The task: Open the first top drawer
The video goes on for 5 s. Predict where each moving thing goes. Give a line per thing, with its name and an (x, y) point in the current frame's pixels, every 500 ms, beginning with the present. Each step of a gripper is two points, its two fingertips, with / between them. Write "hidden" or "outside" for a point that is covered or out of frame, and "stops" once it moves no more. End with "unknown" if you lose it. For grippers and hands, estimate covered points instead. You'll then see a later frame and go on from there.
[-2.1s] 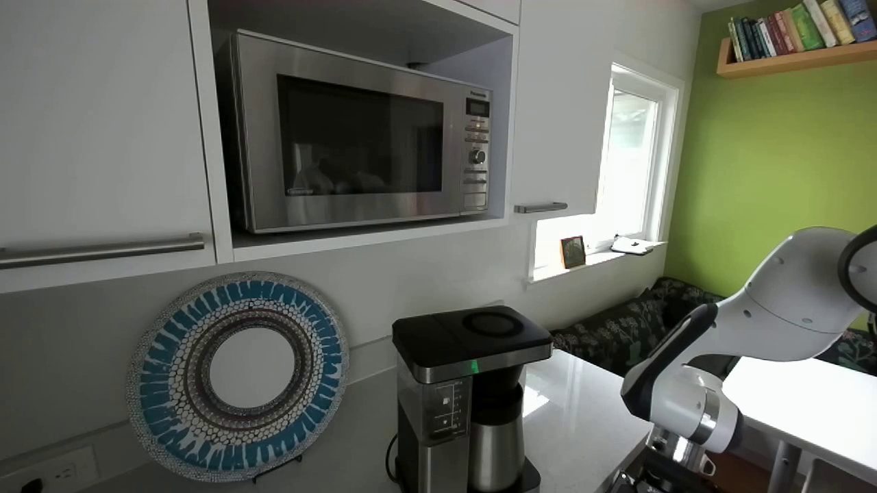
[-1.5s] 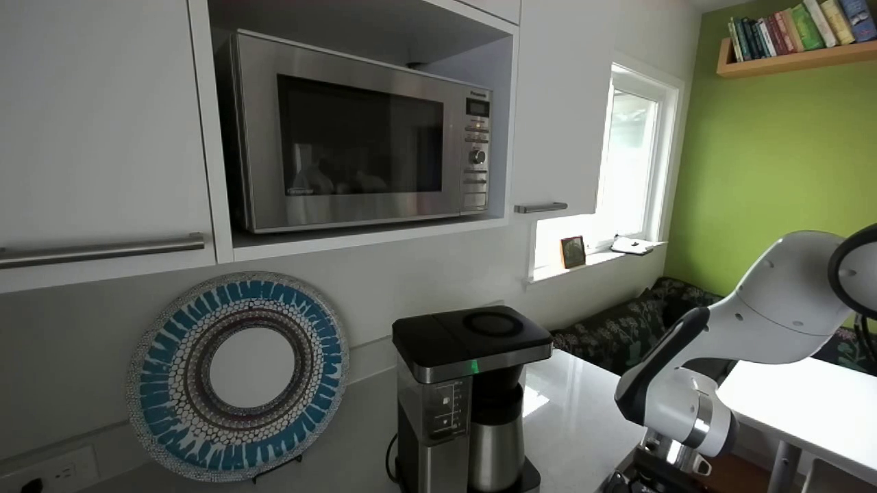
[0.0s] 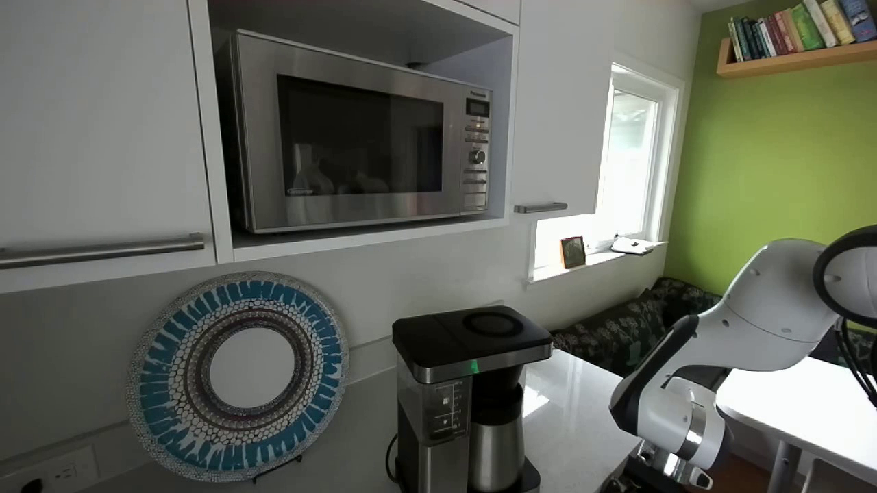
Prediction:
white kitchen drawer: (636, 474) (637, 474) (640, 474) (650, 473) (660, 472) stops
gripper: outside outside outside outside outside outside outside outside outside outside outside/(671, 490)

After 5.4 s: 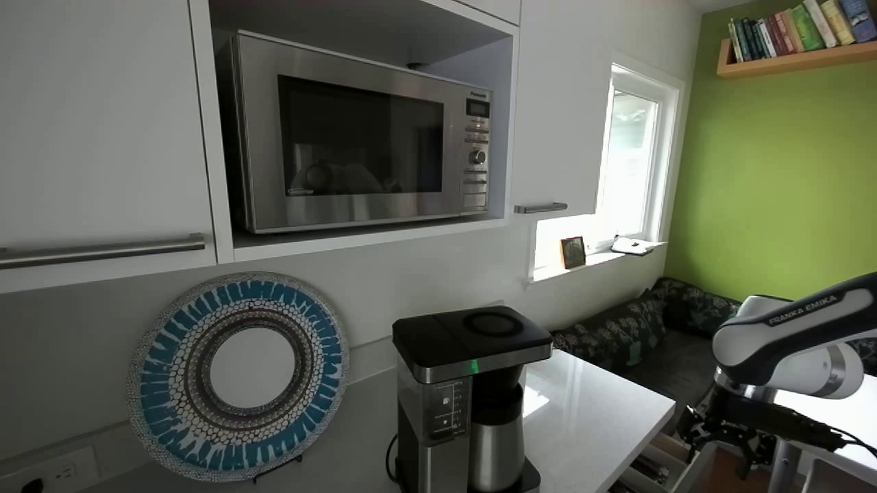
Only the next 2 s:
gripper: (738, 476)/(689, 462) (771, 451)/(720, 442) (786, 423)/(736, 419) (787, 412)/(738, 408) (786, 412)/(738, 408)

